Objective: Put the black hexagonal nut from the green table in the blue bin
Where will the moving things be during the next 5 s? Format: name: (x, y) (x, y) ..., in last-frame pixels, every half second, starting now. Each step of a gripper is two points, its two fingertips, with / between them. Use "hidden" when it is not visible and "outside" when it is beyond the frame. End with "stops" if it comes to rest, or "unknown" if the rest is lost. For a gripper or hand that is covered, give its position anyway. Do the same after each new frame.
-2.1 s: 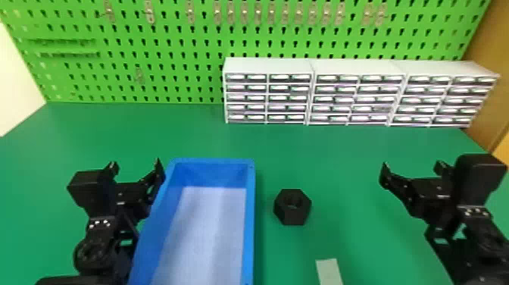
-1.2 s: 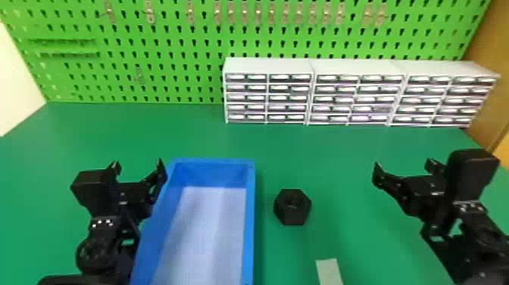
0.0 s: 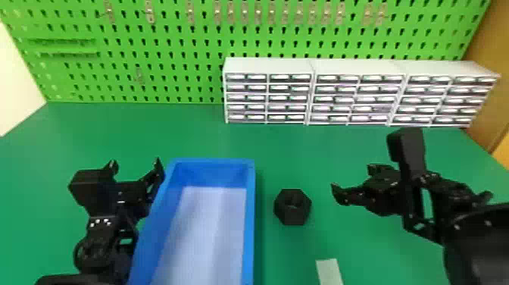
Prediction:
robot's right gripper: (332, 186)/(365, 170) (330, 195)/(361, 177) (329, 197)/(359, 179) (324, 198)/(354, 181) (321, 197)/(351, 180) (312, 200)/(341, 182) (303, 192)/(331, 174) (297, 192)/(322, 174) (295, 194)/(319, 175) stops

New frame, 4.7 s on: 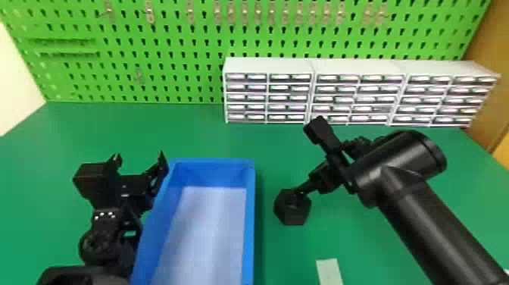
black hexagonal nut: (293, 207) (293, 207) (293, 207) (292, 213) (298, 221) (303, 211) (309, 206) (312, 193) (311, 175) (311, 157) (302, 139)
robot's right gripper: (292, 192)/(315, 174) (295, 193)/(317, 174) (292, 198)/(314, 179) (290, 208)/(311, 189) (294, 218)/(313, 201) (302, 212)/(309, 206) (307, 209)/(314, 204) (318, 193)/(323, 191) (321, 183)/(325, 181) (315, 157)/(319, 155) (307, 133)/(312, 131)

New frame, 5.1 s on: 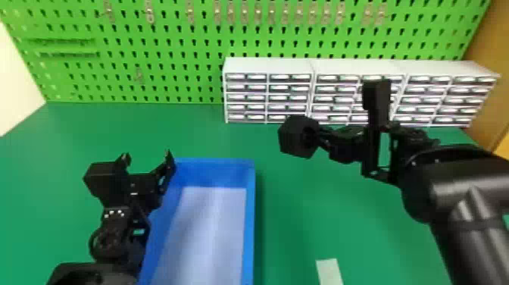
black hexagonal nut: (299, 136) (266, 143) (233, 154) (209, 169) (198, 209) (197, 217) (197, 225) stops
robot's right gripper: (302, 133)/(307, 131) (270, 138)/(274, 136) (237, 148)/(242, 145) (214, 161)/(219, 158) (200, 180)/(220, 163) (210, 178)/(239, 155) (248, 148)/(277, 131) (296, 113)/(332, 106) (357, 117)/(400, 119) (380, 137)/(427, 140) (372, 156)/(419, 158)

